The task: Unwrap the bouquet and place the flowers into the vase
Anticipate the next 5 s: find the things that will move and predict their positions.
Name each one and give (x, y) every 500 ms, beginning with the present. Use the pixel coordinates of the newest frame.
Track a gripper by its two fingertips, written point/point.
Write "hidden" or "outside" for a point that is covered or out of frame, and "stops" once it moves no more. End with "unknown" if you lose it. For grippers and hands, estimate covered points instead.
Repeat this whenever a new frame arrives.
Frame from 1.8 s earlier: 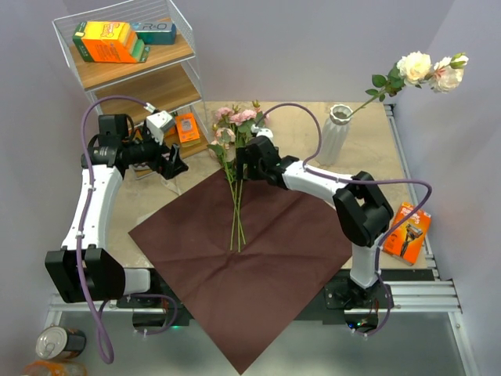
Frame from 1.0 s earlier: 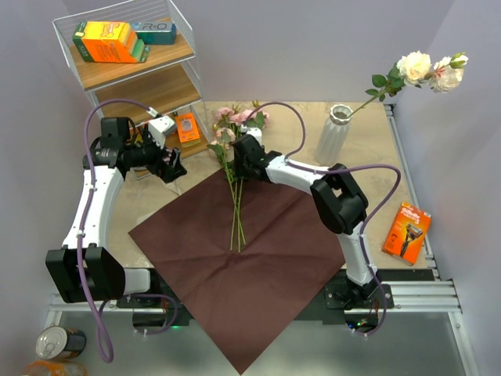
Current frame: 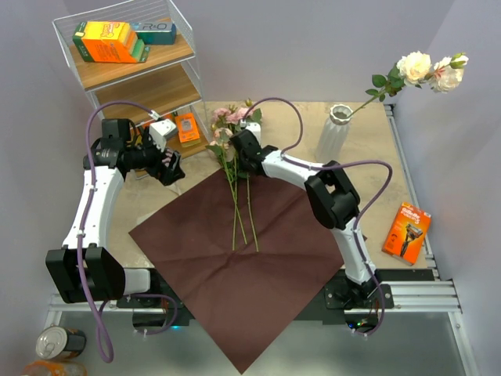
pink rose stem: (247, 149) (274, 88) (332, 37) (357, 17) (358, 18) (358, 19) (375, 60) (358, 72) (342, 79) (334, 81) (334, 81)
robot's right gripper: (248, 163)/(248, 163) (270, 104)/(270, 104) (354, 15)/(354, 15) (376, 11)/(377, 11) (374, 16)/(374, 16) (356, 41)/(361, 42) (338, 70)/(363, 78) (312, 113)/(344, 118) (286, 150)/(319, 149) (235, 181)/(262, 169) (231, 179)/(242, 175)

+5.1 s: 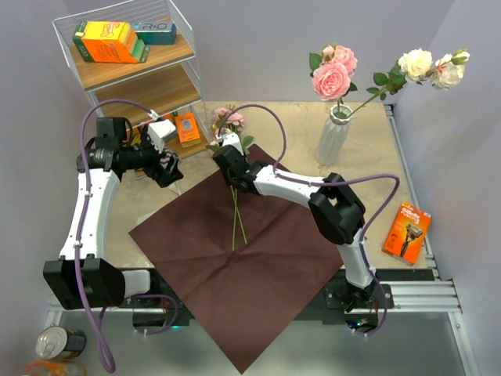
pink rose stem: (236, 157) (236, 156) (237, 155) (237, 153) (231, 142) (227, 139) (231, 129) (249, 193) (236, 217) stops
peach rose stem: (228, 167) (229, 167) (231, 167) (236, 167) (243, 171) (250, 196) (254, 196) stops
robot's right gripper: (231, 175)/(241, 172) (233, 170)/(241, 167) (236, 168)/(241, 167) (242, 158)/(244, 158) (230, 157)/(232, 156) (238, 151)/(239, 150) (252, 143)/(253, 142) (263, 202)/(264, 202) (251, 231)/(256, 225) (237, 225)/(242, 217) (237, 227)/(242, 219)

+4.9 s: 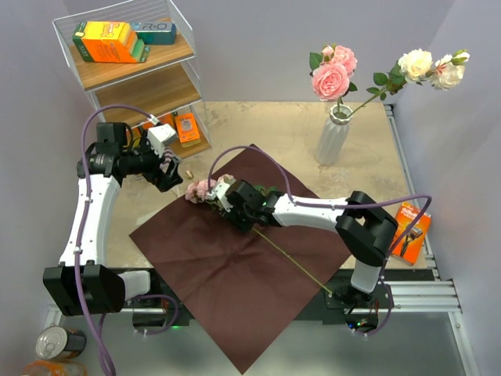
pink rose stem: (333, 81) (333, 81) (333, 81) (333, 81) (333, 81) (333, 80) (331, 76) (317, 71) (318, 72) (308, 65) (312, 65)
pink rose stem: (236, 217) (236, 217) (236, 216) (230, 201) (223, 106) (299, 48) (402, 20) (388, 22) (375, 29) (372, 44) (371, 50)
robot's right gripper: (236, 227)/(241, 219) (237, 217)/(242, 209) (242, 228)/(247, 220) (239, 217)/(239, 217) (239, 136)/(240, 135) (292, 49)/(293, 48) outside (388, 8)/(389, 8) (375, 29)/(376, 30) (347, 50)/(375, 58) (342, 30)/(381, 31)

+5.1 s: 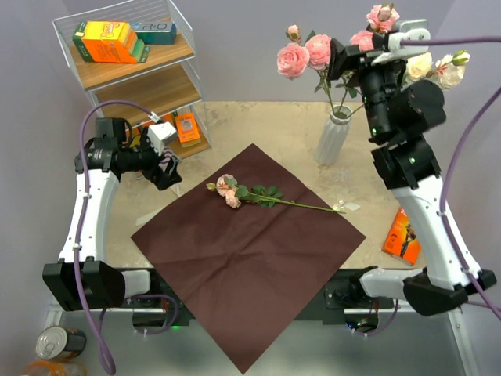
pink rose stem: (371, 51) (383, 58) stops
peach rose stem: (254, 196) (254, 196) (254, 196) (254, 196) (254, 196) (254, 194) (252, 182) (245, 156) (267, 56) (306, 43) (347, 37)
dark brown wrapping paper: (247, 252) (247, 252) (247, 252) (247, 252) (247, 252) (245, 253) (240, 254) stops
robot's right gripper: (334, 38)/(373, 33) (254, 133)/(274, 107) (259, 196)/(271, 171) (260, 207)/(270, 183) (260, 210)/(270, 189) (256, 205)/(264, 190) (256, 198)/(258, 195) (244, 157)/(244, 157) (267, 66)/(268, 66) (346, 32)/(346, 32) (349, 35)/(350, 35)

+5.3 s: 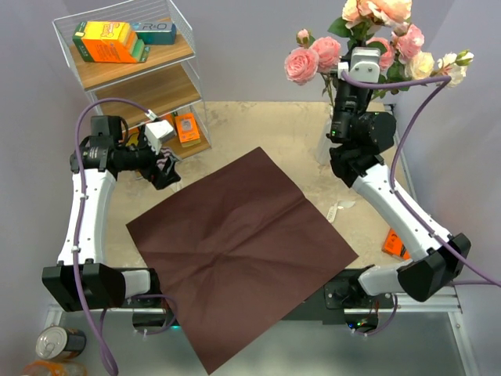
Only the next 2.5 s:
pink rose stem: (317, 67) (314, 67) (311, 65) (309, 57) (311, 51) (312, 52)
peach rose stem: (369, 33) (366, 37) (364, 43) (367, 54) (347, 72) (345, 92)
robot's right gripper: (361, 32)/(362, 32) (360, 38)/(361, 38) (336, 47)/(365, 51) (326, 70)/(357, 71) (312, 117)/(340, 115) (305, 147)/(334, 145)

